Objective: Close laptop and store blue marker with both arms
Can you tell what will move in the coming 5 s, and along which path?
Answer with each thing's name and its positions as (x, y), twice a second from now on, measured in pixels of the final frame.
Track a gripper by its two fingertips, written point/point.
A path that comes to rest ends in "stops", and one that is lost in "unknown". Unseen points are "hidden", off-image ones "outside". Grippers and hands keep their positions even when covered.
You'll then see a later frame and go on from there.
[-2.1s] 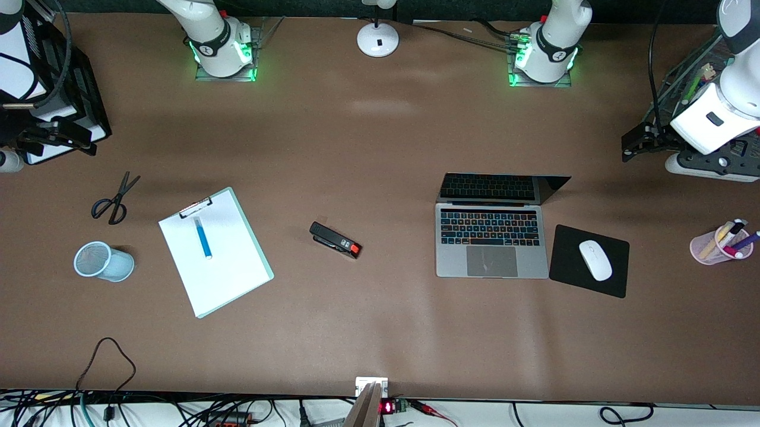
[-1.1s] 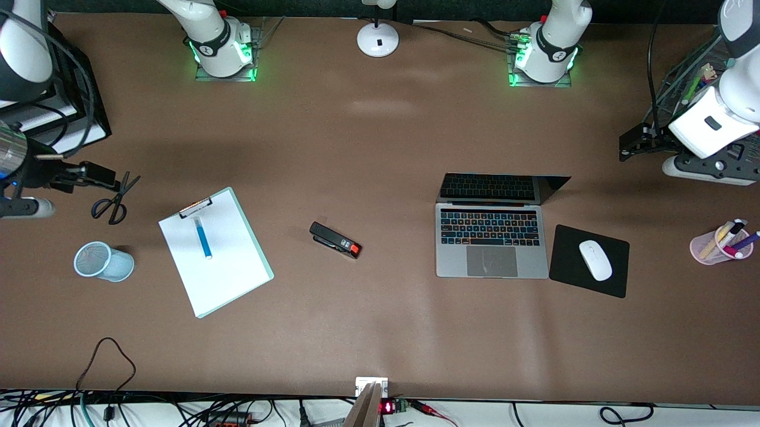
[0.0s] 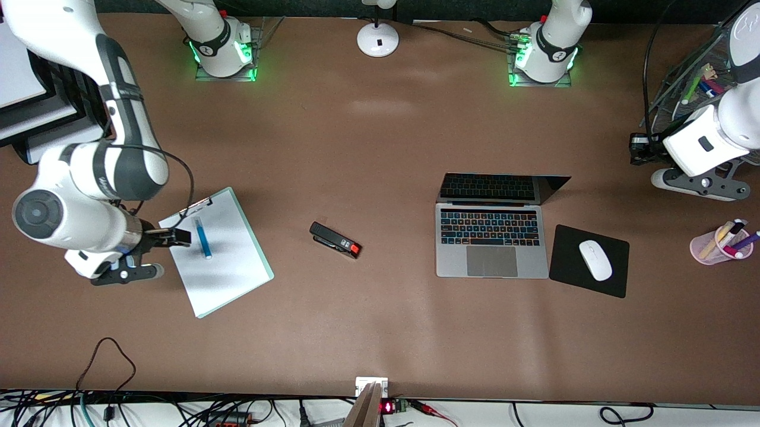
silver laptop: (493, 225) (493, 225) (493, 225) (493, 225) (493, 226) (493, 234) (493, 240) stops
blue marker: (203, 237) (203, 237) (203, 237) (203, 237) (203, 237) (203, 237) (203, 237) (203, 237) (203, 237) (188, 247) (169, 260)
robot's left gripper: (630, 160)/(636, 161) (602, 144)/(603, 144) (524, 132)/(524, 132) (494, 140)/(494, 140) (493, 164)/(493, 164) (500, 181)/(500, 182) (505, 203)/(506, 203) (508, 228)/(508, 228) (501, 233)/(501, 234) (499, 240)/(499, 240) (493, 247)/(493, 247)
robot's right gripper: (149, 248)/(186, 243) (167, 256)/(201, 249) (184, 257)/(215, 246) (188, 255)/(216, 245) (193, 259)/(216, 250) (197, 259)/(213, 253) (199, 258)/(213, 253) (202, 257)/(211, 254) (205, 257)/(210, 255) (199, 270)/(205, 267) (174, 274)/(179, 267)

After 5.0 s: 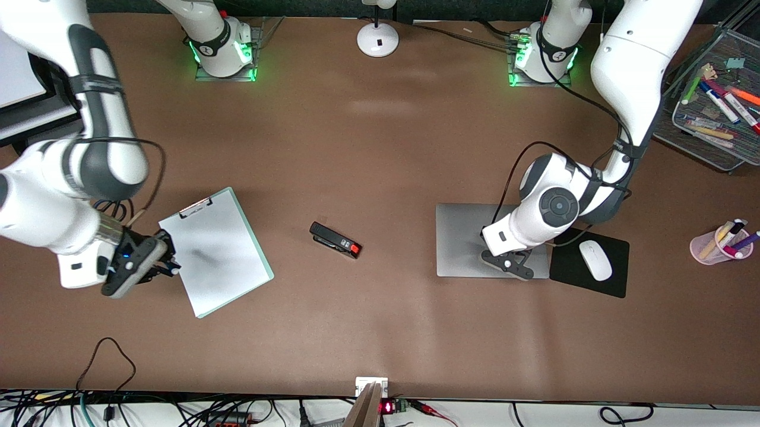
blue marker: (167, 261) (129, 261) (96, 255) (74, 249) (73, 254) (71, 257) (77, 261) (82, 264) (86, 264) (93, 266) (100, 266)
robot's left gripper: (493, 248)/(493, 248) (493, 258)/(493, 258) (496, 263)/(496, 263) (512, 256)/(512, 256) (535, 219)/(536, 219) (551, 177)/(569, 182) (553, 151)/(600, 162) (585, 153)/(633, 160) (602, 144)/(650, 147) (613, 143)/(660, 145) (611, 143)/(658, 145)
robot's right gripper: (172, 273)/(178, 267) (145, 266)/(149, 259) (111, 258)/(115, 251) (88, 255)/(92, 247) (88, 261)/(93, 254) (85, 263)/(89, 256) (92, 264)/(96, 258) (96, 271)/(100, 265) (100, 271)/(104, 264) (86, 280)/(100, 257) (62, 278)/(82, 243)

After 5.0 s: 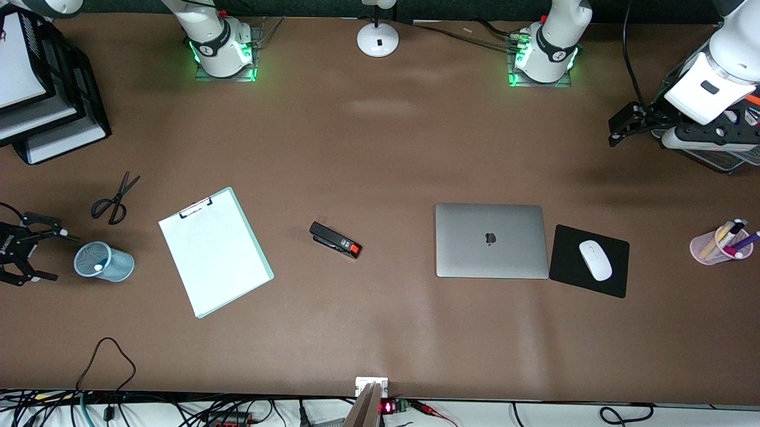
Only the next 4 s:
robot's right gripper: (62, 277)/(82, 243) (64, 272)/(88, 235) (107, 266)/(135, 231) (129, 251)/(166, 227) (127, 226)/(168, 218) (48, 199)/(94, 201) (27, 176)/(74, 179) (29, 154)/(76, 157) (30, 154)/(76, 156)

